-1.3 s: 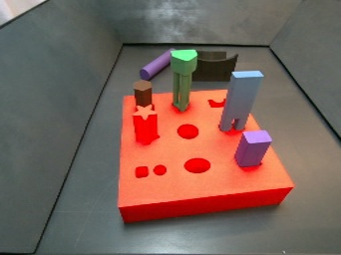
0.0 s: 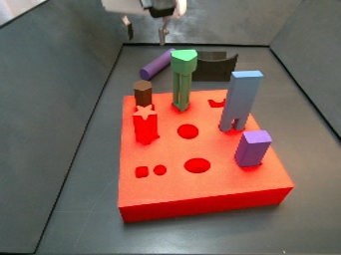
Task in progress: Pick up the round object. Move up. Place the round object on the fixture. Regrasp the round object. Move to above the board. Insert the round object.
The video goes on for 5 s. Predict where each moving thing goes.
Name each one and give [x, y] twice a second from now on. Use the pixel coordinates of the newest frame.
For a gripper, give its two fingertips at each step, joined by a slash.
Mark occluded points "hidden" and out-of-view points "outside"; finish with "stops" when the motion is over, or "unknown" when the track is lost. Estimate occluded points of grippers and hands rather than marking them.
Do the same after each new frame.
purple cylinder: [158, 64] [158, 64] [158, 64] [158, 64] [155, 63] [155, 62] [154, 52] [154, 39] [153, 19] [147, 3] [155, 1]
gripper: [162, 46]/[134, 42] [165, 62]/[137, 58] [163, 75]/[137, 70] [163, 78]/[137, 72] [156, 75]/[144, 72] [155, 75]/[143, 72] [155, 67]/[143, 65] [155, 51]/[143, 49] [155, 32]/[141, 30] [153, 7]/[139, 6] [164, 4]/[148, 5]

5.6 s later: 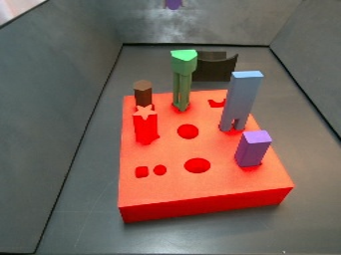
purple cylinder: [174, 2] [189, 3] [201, 5] [208, 9] [211, 15] [212, 21] [211, 41] [212, 52] [212, 55] stops
gripper: [184, 6]/[168, 8] [199, 9]/[183, 11] [213, 10]/[196, 12] [226, 11]/[208, 12] [228, 11]/[210, 10] [227, 15]/[209, 14] [223, 42]/[207, 41] [232, 54]/[197, 53] [237, 31]/[200, 29] [246, 5]/[205, 2] outside

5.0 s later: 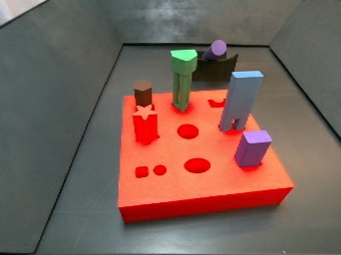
purple cylinder: [212, 55] [212, 55] [212, 55] [212, 55] [212, 55] [212, 55] [212, 55] [212, 54] [212, 54] [215, 34] [209, 3]
gripper: outside outside outside outside outside outside [242, 4]/[203, 2] [235, 34]/[200, 34] [225, 55]/[205, 55] [222, 35]/[206, 36] outside

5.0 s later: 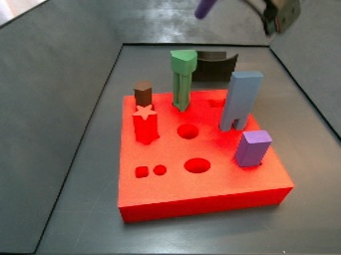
purple cylinder: [209, 3] hidden hidden hidden [170, 3] [165, 6] [160, 14] [177, 29] [201, 45] [205, 58] [207, 76]
gripper: outside outside outside outside outside outside outside outside [226, 14]/[190, 11] [228, 39]/[195, 35] [227, 64]/[198, 60]

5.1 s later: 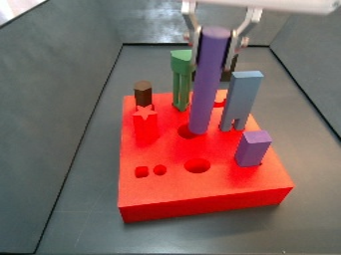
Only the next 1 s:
purple cylinder: [207, 81] [198, 87] [193, 102]
gripper: [227, 68]/[198, 64] [217, 74]/[189, 70] [209, 92]/[183, 89]

